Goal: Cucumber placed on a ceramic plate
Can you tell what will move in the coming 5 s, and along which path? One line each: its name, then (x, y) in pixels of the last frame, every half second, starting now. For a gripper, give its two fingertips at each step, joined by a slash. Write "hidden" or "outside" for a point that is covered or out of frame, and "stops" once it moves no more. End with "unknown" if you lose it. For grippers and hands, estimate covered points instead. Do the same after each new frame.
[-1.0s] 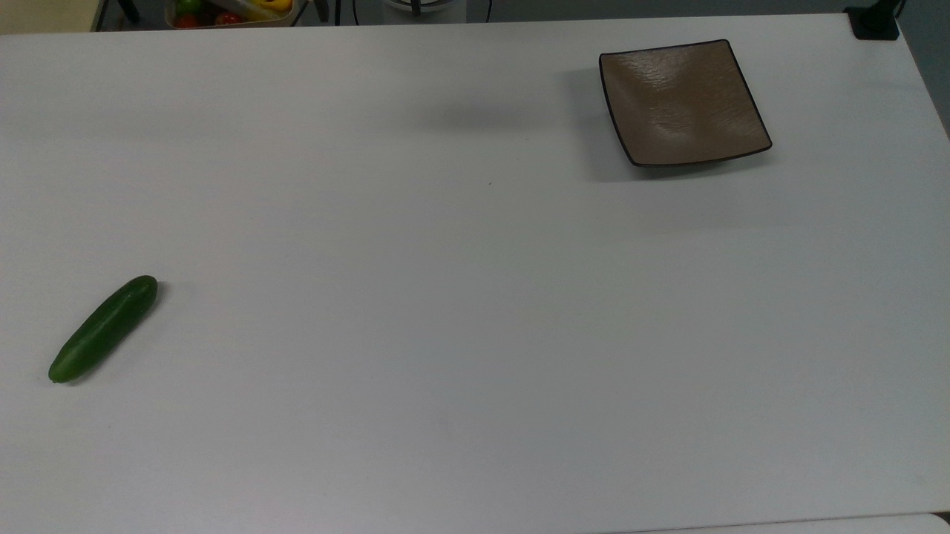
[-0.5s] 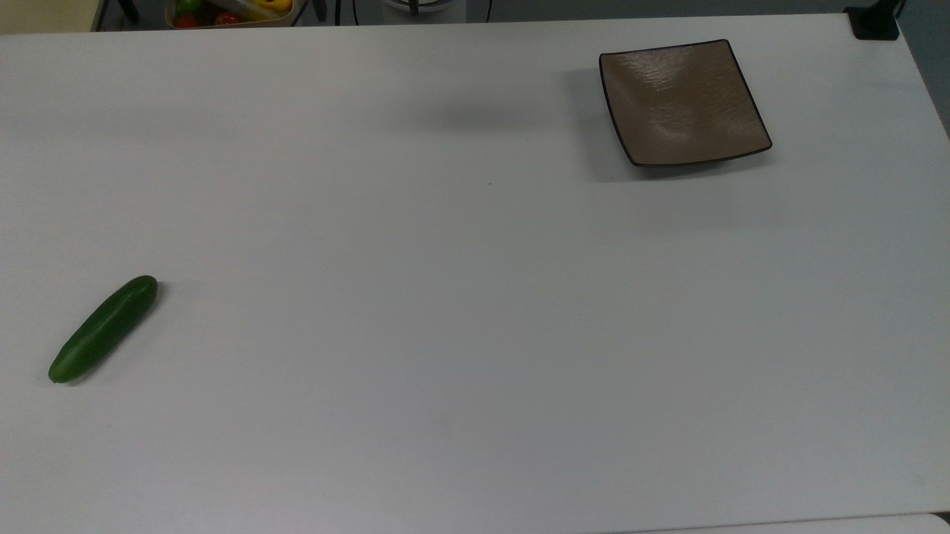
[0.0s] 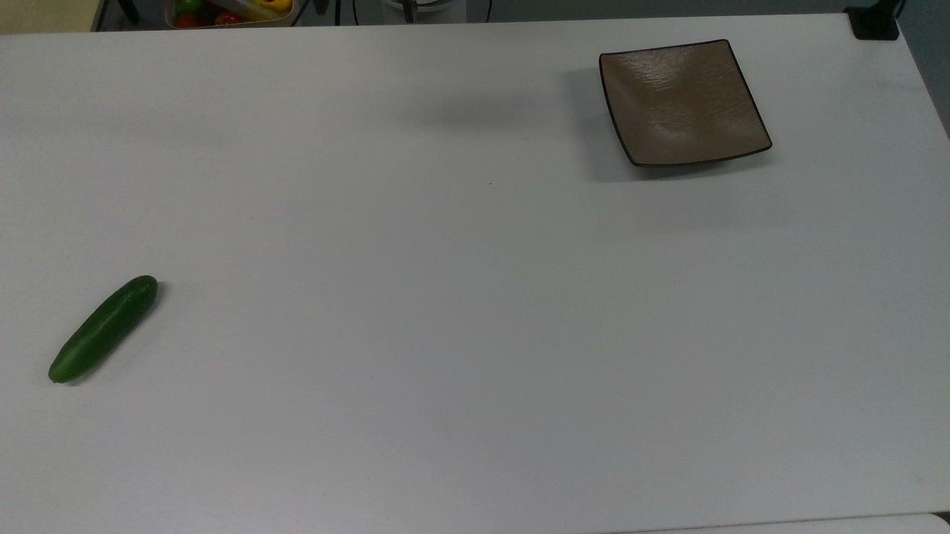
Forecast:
green cucumber: (104, 329) (104, 329) (104, 329) (104, 329) (104, 329) (104, 329) (104, 329) (103, 330) (96, 333) (84, 327) (103, 292)
gripper: (326, 10)/(408, 17) (293, 58)/(360, 83) (167, 149)/(221, 184) (106, 214)/(154, 254) (88, 271)/(133, 310) (83, 299)/(130, 336) (81, 303)/(129, 339) (90, 314)/(127, 340) (96, 322)/(121, 337) (70, 316)/(96, 333) (94, 277)/(123, 293)

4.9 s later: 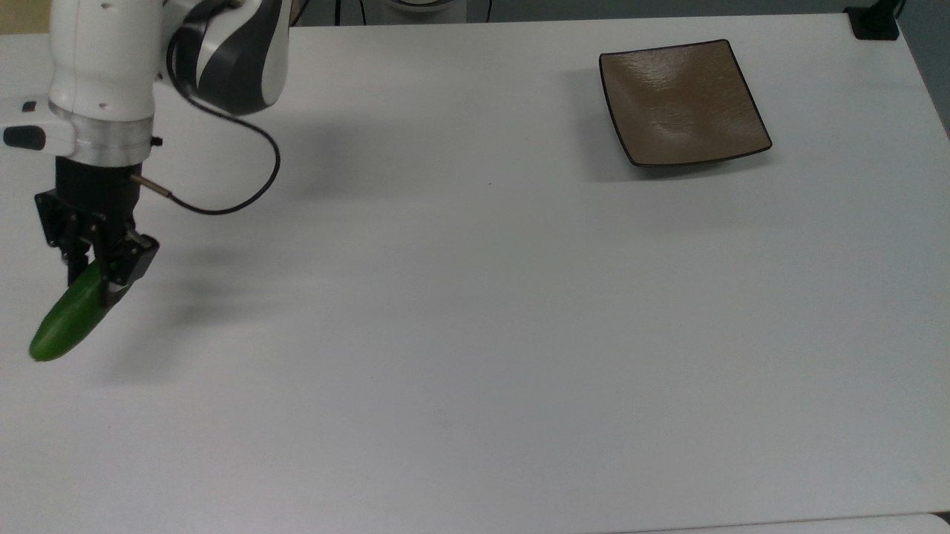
green cucumber: (82, 304) (195, 241) (330, 181) (471, 115) (584, 80) (645, 78) (676, 88) (672, 96) stops
gripper: (80, 286)/(109, 302) (188, 220)/(221, 233) (320, 160)/(355, 168) (455, 96)/(491, 95) (566, 65)/(600, 58) (633, 65)/(666, 57) (669, 73)/(699, 66) (664, 75)/(703, 67) (654, 74)/(717, 61) (646, 78)/(714, 64) (551, 45)/(628, 45)

